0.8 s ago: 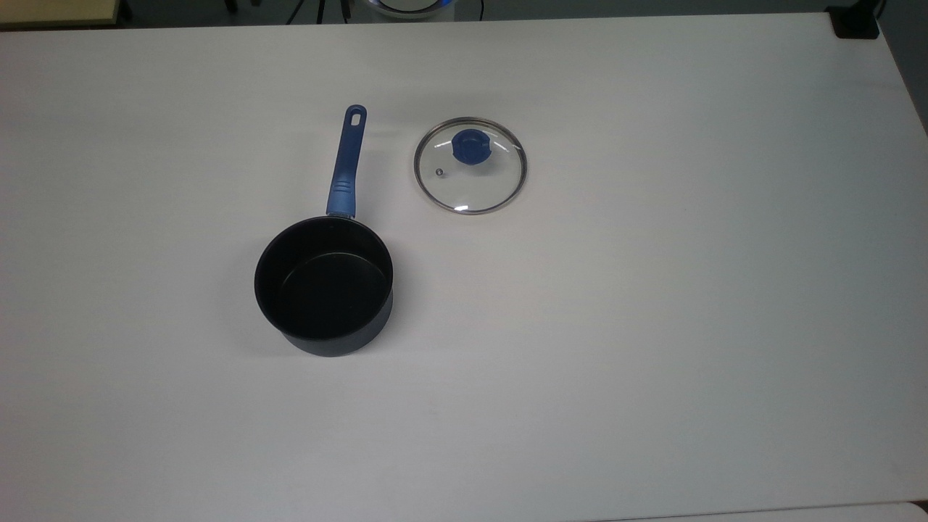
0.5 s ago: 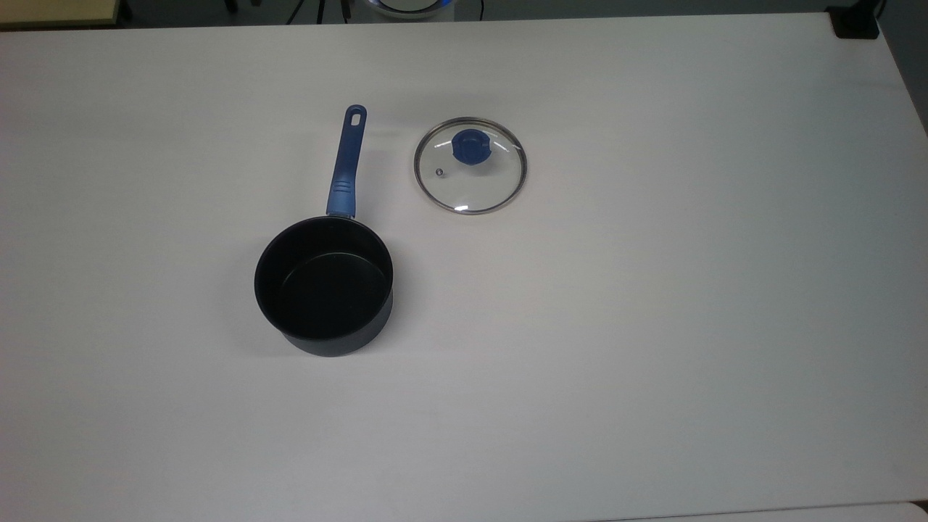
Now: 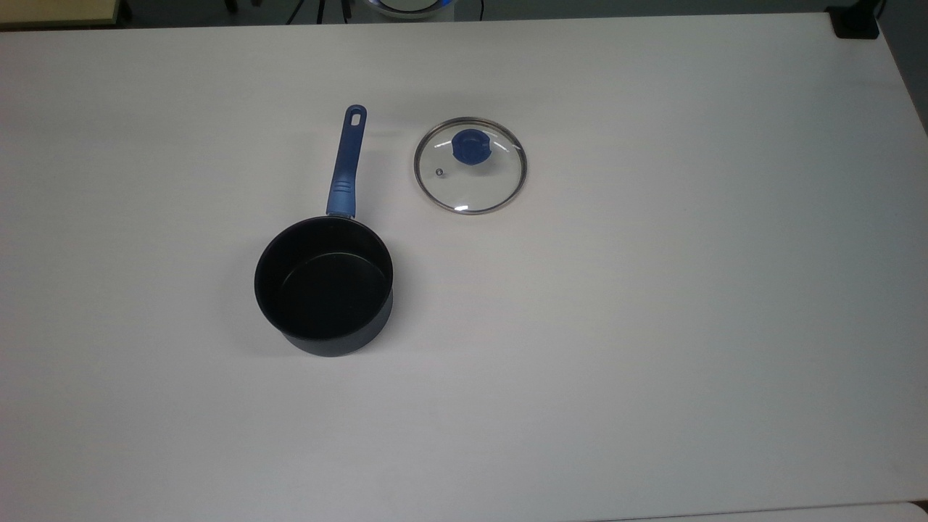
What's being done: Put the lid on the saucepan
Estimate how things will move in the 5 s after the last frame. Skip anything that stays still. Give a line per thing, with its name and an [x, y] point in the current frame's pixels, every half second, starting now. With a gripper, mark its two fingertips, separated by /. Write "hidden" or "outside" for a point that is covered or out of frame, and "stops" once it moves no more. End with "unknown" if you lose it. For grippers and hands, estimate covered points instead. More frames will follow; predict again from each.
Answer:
glass lid with blue knob: [470, 164] [470, 164] [470, 164] [470, 164] [471, 164] [480, 162] [478, 158] [456, 137] [329, 194] [322, 251] [328, 276]
gripper: [267, 20]/[345, 24] [310, 36]/[384, 23] [438, 73]/[503, 67] [456, 133]/[515, 124] [458, 155]/[515, 144] [473, 158]/[509, 153] [472, 153]/[508, 149] [442, 127]/[485, 127] [317, 180]/[361, 189] [311, 245]/[351, 259] [327, 262]/[365, 277]

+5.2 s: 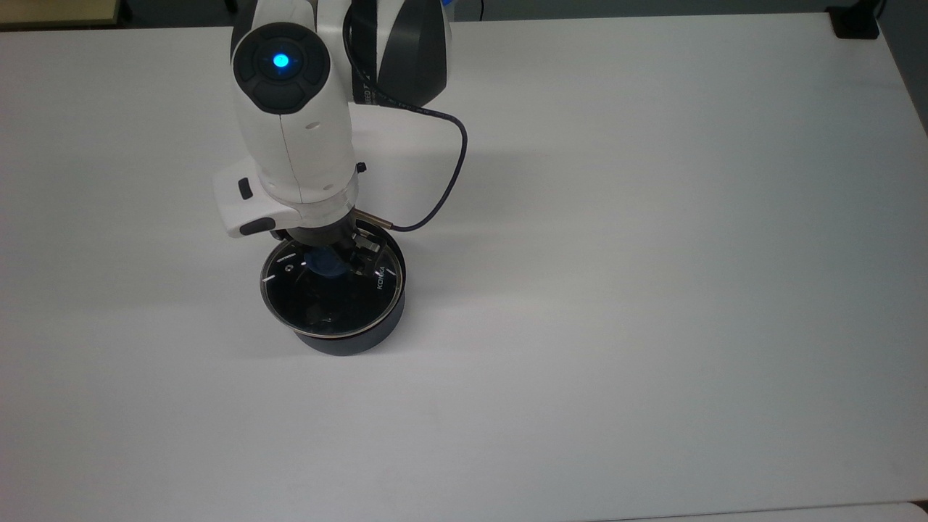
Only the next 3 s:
glass lid with blue knob: [332, 277] [336, 264] [343, 261] stops
gripper: [328, 262]/[367, 277] [332, 250]/[370, 267] [337, 243]/[379, 265] [333, 235]/[388, 265] [307, 162]/[365, 195] outside/[378, 6] [289, 1]/[367, 8]

